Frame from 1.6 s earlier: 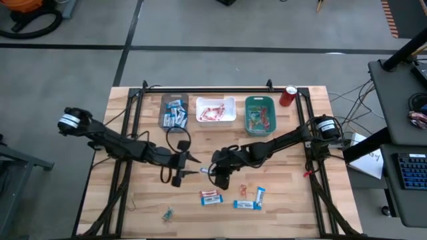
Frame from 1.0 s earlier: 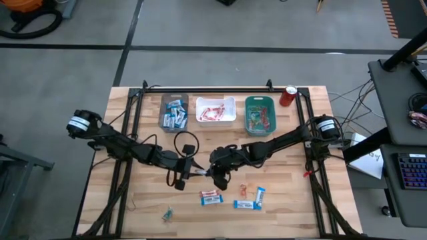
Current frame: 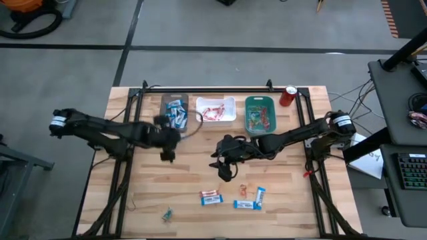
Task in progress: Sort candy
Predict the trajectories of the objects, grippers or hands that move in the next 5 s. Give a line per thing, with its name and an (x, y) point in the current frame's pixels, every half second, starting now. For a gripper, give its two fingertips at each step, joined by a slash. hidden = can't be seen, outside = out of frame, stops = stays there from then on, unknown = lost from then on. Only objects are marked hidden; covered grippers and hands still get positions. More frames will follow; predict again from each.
blue and white candy bar: (175, 135) (175, 128) (174, 122) (174, 115) stops
robot's left gripper: (176, 136)/(176, 136) (164, 107)/(165, 108) (172, 117)/(175, 121) (192, 145)/(193, 151) (194, 150)/(195, 156) (194, 151)/(194, 156) (193, 151)/(193, 156) (189, 153)/(189, 158) (188, 162)/(188, 168) (185, 172)/(185, 176) (175, 192)/(176, 195)
robot's right gripper: (210, 165)/(211, 157) (210, 167)/(212, 159) (214, 168)/(215, 160) (237, 152)/(243, 147) (235, 152)/(241, 148) (235, 155)/(237, 153) (225, 159)/(225, 159) (214, 127)/(214, 127) (217, 109)/(217, 108) (217, 109)/(218, 104) (222, 131)/(222, 125)

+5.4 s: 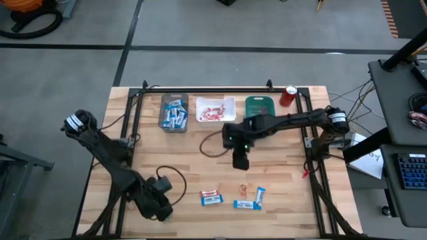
green wrapped candy: (167, 214) hidden hidden hidden hidden (204, 184) (205, 175) (213, 169) (222, 163) hidden hidden
robot's left gripper: (168, 201)/(170, 204) (166, 205)/(171, 214) (168, 206)/(171, 214) (171, 202)/(171, 203) (191, 194)/(191, 194) (203, 184)/(203, 184) (205, 177)/(205, 177) (205, 176)/(205, 176) (204, 173)/(203, 175) (200, 171)/(200, 173) (196, 186)/(195, 188)
robot's right gripper: (234, 160)/(234, 155) (241, 185)/(241, 179) (245, 195)/(246, 188) (242, 193)/(244, 186) (233, 197)/(234, 191) (214, 186)/(217, 177) (204, 182)/(208, 172) (205, 176)/(206, 172) (210, 174)/(210, 174) (251, 116)/(252, 116) (259, 106)/(261, 105)

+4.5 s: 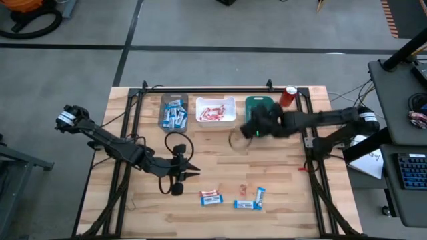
red and white candy roll: (209, 192) (209, 192) (209, 192) (209, 192) (209, 192) (209, 192) (208, 193) (207, 190) (207, 182) (197, 177) (199, 175)
robot's left gripper: (200, 171)/(200, 173) (196, 186)/(195, 188) (196, 187)/(196, 193) (204, 184)/(204, 192) (205, 183)/(206, 190) (206, 184)/(205, 191) (205, 187)/(204, 194) (204, 188)/(204, 188) (201, 182)/(201, 182) (188, 178)/(188, 178) (195, 175)/(195, 175)
robot's right gripper: (251, 116)/(252, 116) (259, 106)/(261, 105) (255, 110)/(260, 107) (245, 131)/(249, 126) (243, 147)/(246, 141) (241, 154)/(244, 149) (233, 161)/(237, 155) (213, 167)/(215, 161) (210, 175)/(209, 168) stops

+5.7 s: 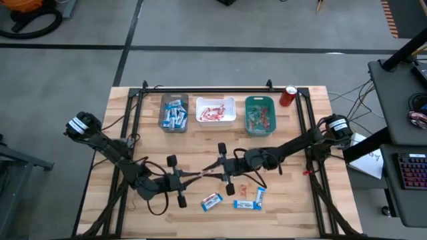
red and white candy roll: (206, 173) (204, 166) hidden (214, 114) stops
robot's left gripper: (201, 175)/(201, 175) (197, 168)/(198, 176) (185, 155)/(188, 164) (185, 155)/(188, 164) (190, 167)/(192, 177) (195, 173)/(196, 182) (195, 172)/(197, 181) (197, 173)/(198, 182) (198, 171)/(199, 180) (202, 162)/(203, 171) (204, 154)/(205, 163)
robot's right gripper: (203, 174)/(203, 170) (202, 160)/(202, 159) (216, 106)/(217, 104) (216, 105)/(219, 100) (214, 126)/(216, 121) (227, 162)/(228, 157) (248, 183)/(251, 178) (269, 179)/(273, 174) (257, 199)/(261, 196) (262, 193)/(262, 193) (269, 185)/(269, 185)

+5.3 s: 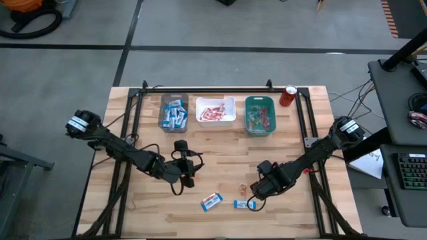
blue and white candy bar: hidden hidden hidden (254, 169) (254, 169) (248, 169) (248, 169) (248, 169) (247, 170) (245, 174) (245, 174)
robot's left gripper: (203, 154)/(204, 163) (201, 153)/(202, 162) (200, 153)/(202, 162) (191, 159)/(191, 169) (192, 166)/(192, 176) (194, 167)/(195, 176) (198, 170)/(199, 177) (200, 171)/(201, 175) stops
robot's right gripper: (266, 185)/(270, 182) (260, 183)/(267, 180) (257, 172)/(258, 171) (252, 167)/(252, 167) (255, 164)/(255, 164) (239, 159)/(239, 159) (237, 165)/(237, 165) (248, 166)/(248, 166) (248, 168)/(248, 161) (243, 174)/(243, 164) (245, 178)/(245, 169)

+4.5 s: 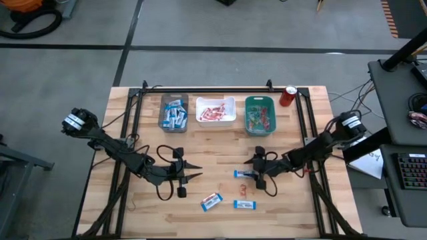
blue and white candy bar: (245, 174) (245, 174) (242, 172) (238, 173) (225, 175) (217, 179) hidden hidden hidden (176, 116) (176, 116)
robot's left gripper: (202, 168)/(203, 172) (202, 168)/(203, 172) (203, 168)/(203, 172) (202, 167)/(203, 171) (207, 168)/(207, 173) (215, 174)/(214, 182) (213, 181)/(213, 181) (201, 163)/(201, 164) (167, 117)/(167, 117) (168, 110)/(170, 113) (180, 127)/(183, 133)
robot's right gripper: (243, 174)/(243, 164) (245, 178)/(245, 169) (243, 175)/(244, 171) (237, 173)/(237, 172) (225, 175)/(225, 174) (217, 179)/(217, 179) (216, 181)/(215, 180) (213, 172)/(213, 167) (213, 171)/(213, 165) (214, 171)/(214, 165) (225, 182)/(227, 177)

